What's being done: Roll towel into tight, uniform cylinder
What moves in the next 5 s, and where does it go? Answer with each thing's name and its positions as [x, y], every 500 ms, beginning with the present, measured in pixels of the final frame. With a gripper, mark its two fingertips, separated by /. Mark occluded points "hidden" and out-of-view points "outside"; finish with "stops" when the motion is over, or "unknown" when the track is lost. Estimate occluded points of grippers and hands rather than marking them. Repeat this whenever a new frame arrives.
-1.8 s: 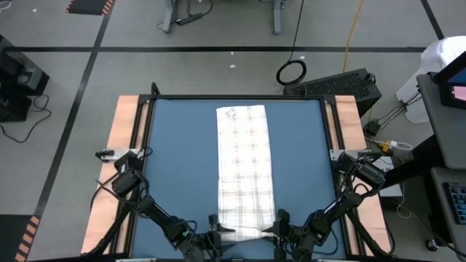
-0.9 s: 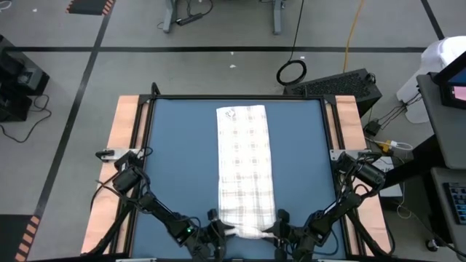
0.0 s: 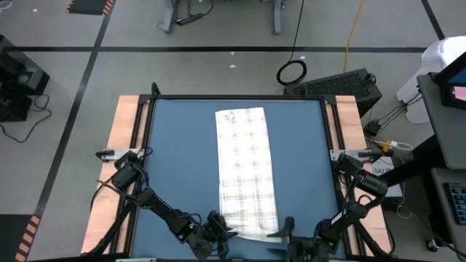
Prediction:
robot's left gripper: [234, 235]/[235, 236] [234, 236]/[234, 237] [228, 226]/[230, 235] [225, 226]/[227, 241] [223, 231]/[224, 246] [225, 227]/[225, 237] [227, 227]/[227, 229] [230, 226]/[230, 228] [230, 227]/[230, 230] [234, 221]/[236, 232] [232, 225]/[232, 244]
robot's right gripper: [267, 249]/[267, 236] [262, 238]/[263, 226] [260, 234]/[261, 228] [251, 234]/[252, 230] [250, 235]/[251, 232] [250, 235]/[250, 231] [261, 239]/[260, 227] [261, 246]/[259, 234] [257, 231]/[258, 220] [257, 227]/[258, 221] [258, 232]/[259, 228]

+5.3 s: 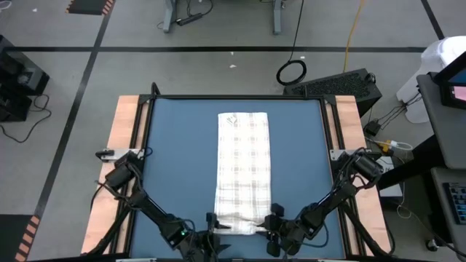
robot's left gripper: [232, 229]/[231, 246] [233, 223]/[233, 234] [233, 226]/[233, 227] [235, 225]/[236, 226] [236, 225]/[236, 226] [236, 222]/[238, 227] [234, 224]/[234, 239] [231, 219]/[231, 235] [229, 222]/[229, 224] stops
robot's right gripper: [257, 233]/[258, 229] [257, 235]/[257, 230] [263, 241]/[261, 231] [268, 250]/[266, 238] [264, 231]/[264, 220] [263, 228]/[263, 225] [264, 228]/[264, 226] [265, 229]/[265, 227] [272, 229]/[272, 221] [271, 243]/[271, 231] [265, 225]/[266, 214]

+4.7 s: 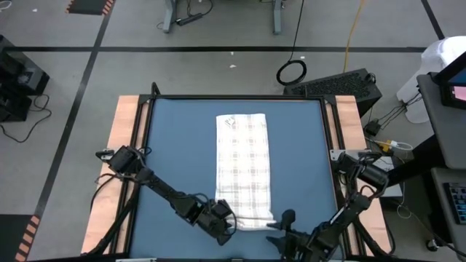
robot's left gripper: [229, 224]/[230, 225] [231, 222]/[232, 223] [230, 214]/[234, 224] [232, 220]/[233, 238] [231, 219]/[231, 235] [233, 223]/[233, 224] [234, 226]/[235, 228] [235, 225]/[236, 226] [237, 222]/[238, 225] [235, 215]/[237, 226] [238, 222]/[239, 238]
robot's right gripper: [266, 236]/[267, 225] [264, 224]/[266, 213] [265, 223]/[266, 217] [264, 223]/[265, 220] [265, 222]/[265, 219] [266, 221]/[266, 217] [271, 236]/[269, 227] [269, 234]/[268, 222] [267, 227]/[267, 215] [268, 224]/[268, 220] [267, 222]/[267, 220]

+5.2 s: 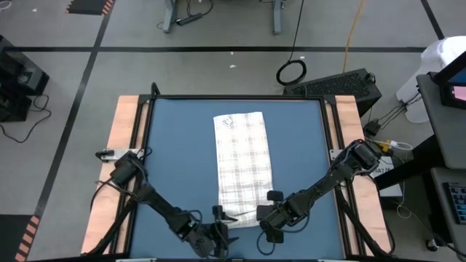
robot's left gripper: [238, 221]/[239, 238] [237, 220]/[238, 229] [235, 222]/[235, 224] [235, 222]/[235, 224] [235, 224]/[236, 225] [235, 225]/[236, 227] [235, 225]/[236, 227] [233, 221]/[235, 232] [234, 223]/[235, 240] [236, 220]/[238, 235] [237, 225]/[237, 231]
robot's right gripper: [266, 222]/[266, 220] [266, 222]/[266, 220] [267, 223]/[267, 220] [275, 234]/[274, 225] [281, 236]/[280, 227] [273, 224]/[272, 215] [271, 222]/[270, 209] [273, 220]/[272, 219] [269, 221]/[269, 220] [268, 219]/[267, 217] [267, 218]/[267, 217]

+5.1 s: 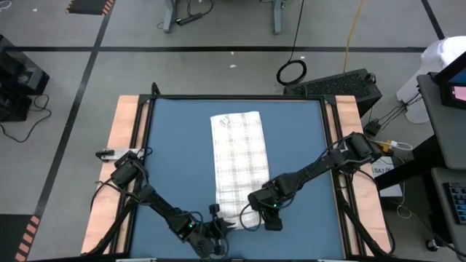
robot's left gripper: [236, 226]/[236, 228] [232, 222]/[232, 222] [232, 219]/[232, 220] [232, 219]/[232, 220] [230, 211]/[233, 220] [232, 221]/[233, 233] [230, 214]/[232, 225] [229, 210]/[231, 222] [230, 212]/[231, 220] [229, 216]/[232, 231] [230, 215]/[231, 228]
robot's right gripper: [266, 217]/[266, 215] [271, 221]/[269, 210] [264, 225]/[263, 211] [263, 223]/[263, 212] [265, 221]/[264, 221] [260, 214]/[259, 212] [259, 210]/[259, 208] stops

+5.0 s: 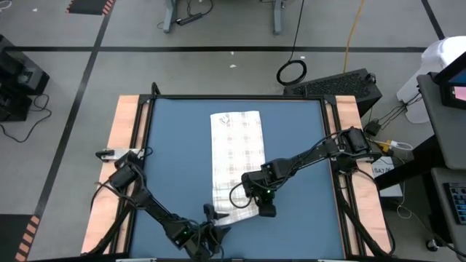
robot's left gripper: [230, 215]/[231, 228] [229, 211]/[231, 222] [229, 216]/[230, 218] [227, 219]/[227, 221] [231, 222]/[232, 224] [231, 218]/[232, 221] [228, 205]/[232, 217] [230, 217]/[232, 232] [233, 215]/[234, 228] [232, 222]/[233, 226] [230, 222]/[231, 225]
robot's right gripper: [260, 210]/[260, 208] [260, 209]/[260, 207] [261, 208]/[261, 203] [264, 225]/[262, 212] [263, 221]/[262, 208] [263, 218]/[262, 206] [265, 217]/[265, 211] [265, 215]/[265, 214] [264, 215]/[264, 213] [264, 215]/[264, 212] [271, 214]/[269, 204]

